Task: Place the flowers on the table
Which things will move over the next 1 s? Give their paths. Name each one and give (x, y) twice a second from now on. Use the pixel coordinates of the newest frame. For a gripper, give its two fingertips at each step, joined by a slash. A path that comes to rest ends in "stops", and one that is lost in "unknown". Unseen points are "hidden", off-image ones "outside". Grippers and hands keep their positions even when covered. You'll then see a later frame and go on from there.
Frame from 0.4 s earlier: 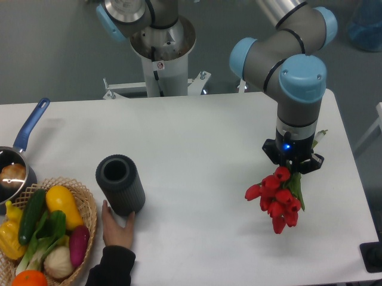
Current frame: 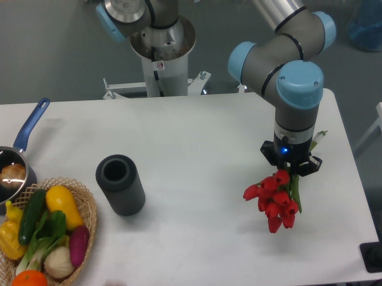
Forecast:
red tulip bouquet: (279, 192) (265, 194) (239, 200)
robot gripper: (286, 173)/(297, 176) (273, 176)/(284, 179) (241, 187)/(255, 192)

